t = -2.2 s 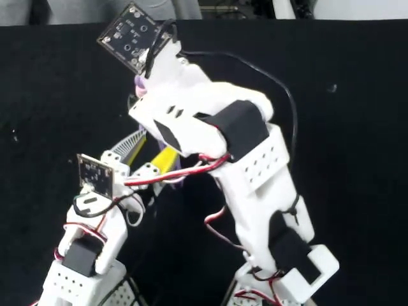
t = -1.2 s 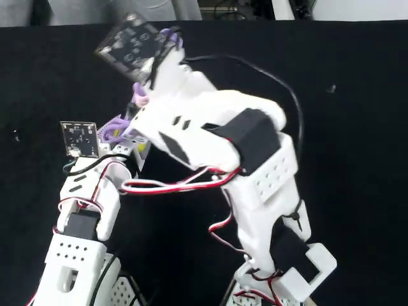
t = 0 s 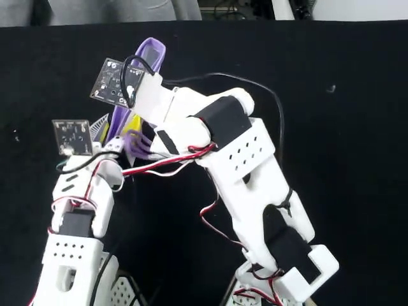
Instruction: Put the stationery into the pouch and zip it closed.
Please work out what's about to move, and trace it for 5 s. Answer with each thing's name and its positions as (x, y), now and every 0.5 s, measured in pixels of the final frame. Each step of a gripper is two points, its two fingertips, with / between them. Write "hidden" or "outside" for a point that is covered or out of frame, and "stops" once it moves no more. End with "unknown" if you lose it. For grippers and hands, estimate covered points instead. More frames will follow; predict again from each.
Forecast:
purple-trimmed mesh zipper pouch: (129, 99) (139, 103) (147, 105) (155, 106) (159, 107) (159, 105) stops
left gripper: (111, 113)/(138, 114) (129, 101)/(160, 115) (139, 105)/(161, 114) (149, 108)/(162, 113) (157, 111)/(166, 113) stops
right gripper: (154, 123)/(161, 117) (163, 120)/(169, 114) (170, 110)/(176, 104) (177, 100)/(183, 94) (187, 86)/(193, 80) (208, 56)/(214, 50) (241, 33)/(248, 29) (265, 27)/(272, 24) (291, 20)/(312, 15) (289, 31)/(317, 22) (268, 52)/(298, 41)

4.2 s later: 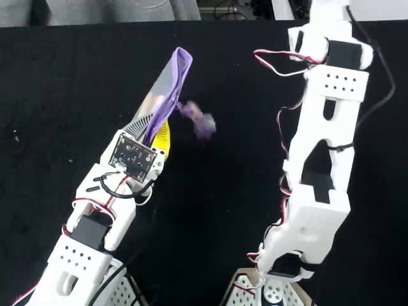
purple-trimmed mesh zipper pouch: (157, 104) (157, 104) (157, 104) (156, 104) (156, 103) (153, 102) (154, 103) (152, 106) (150, 111) (147, 115) (155, 121)
left gripper: (158, 113)/(166, 116) (158, 113)/(166, 116) (157, 113)/(165, 116) (156, 113)/(165, 115) (154, 113)/(163, 115) (149, 111)/(159, 112) (150, 111)/(160, 113) (149, 117)/(159, 118) (148, 123)/(158, 125) (147, 129)/(157, 132) (158, 134)/(167, 139)
right gripper: (302, 18)/(328, 11) (281, 39)/(309, 30) (260, 61)/(290, 48) (233, 83)/(265, 68) (198, 107)/(231, 92) (178, 124)/(208, 106) (170, 127)/(199, 106) (167, 130)/(191, 113) (165, 133)/(182, 121) (163, 136)/(173, 129) (184, 117)/(195, 109)

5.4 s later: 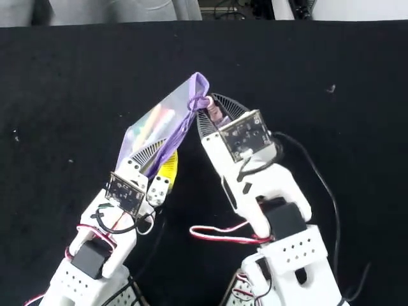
purple-trimmed mesh zipper pouch: (161, 126) (162, 124) (162, 121) (163, 118) (164, 120) (167, 122) (169, 124) (169, 124) (168, 124) (166, 126) (164, 117)
left gripper: (168, 138)/(176, 145) (171, 138)/(178, 146) (169, 138)/(178, 145) (168, 137)/(177, 144) (169, 138)/(178, 145) (171, 140)/(179, 147) (172, 142)/(181, 149) (172, 142)/(181, 148) (168, 140)/(181, 148) (153, 130)/(178, 147) (146, 119)/(170, 127)
right gripper: (200, 102)/(212, 94) (211, 87)/(221, 81) (214, 71)/(223, 65) (217, 52)/(226, 47) (241, 39)/(249, 34) (270, 26)/(278, 23) (299, 14)/(307, 11) (301, 13)/(310, 10) (301, 14)/(321, 8) (293, 13)/(318, 6) (323, 15)/(345, 9)

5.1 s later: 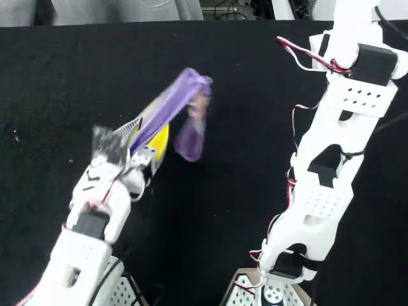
purple-trimmed mesh zipper pouch: (163, 115) (167, 100) (173, 94) (184, 122) (194, 150) (201, 167) stops
left gripper: (144, 117)/(168, 123) (145, 102)/(171, 106) (142, 91)/(168, 91) (118, 89)/(137, 89) (95, 87)/(106, 87) (83, 95)/(90, 96) (90, 119)/(96, 119) (96, 143)/(101, 143) (102, 156)/(107, 157) (107, 164)/(111, 165) (113, 179)/(118, 179)
right gripper: (329, 15)/(351, 10) (327, 22)/(344, 18) (327, 26)/(339, 23) (335, 21)/(346, 18) (343, 16)/(353, 14) (348, 23)/(357, 22) (349, 49)/(358, 48) (350, 75)/(359, 75) (317, 129)/(326, 128) (289, 163)/(297, 162) (279, 171)/(285, 170)

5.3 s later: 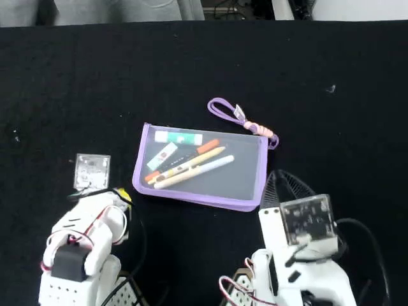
left gripper: (119, 189)/(123, 190) (102, 203)/(106, 203) stops
right gripper: (273, 171)/(279, 170) (262, 178)/(268, 177) (254, 195)/(261, 194) (276, 202)/(282, 203) (294, 208)/(300, 210) stops

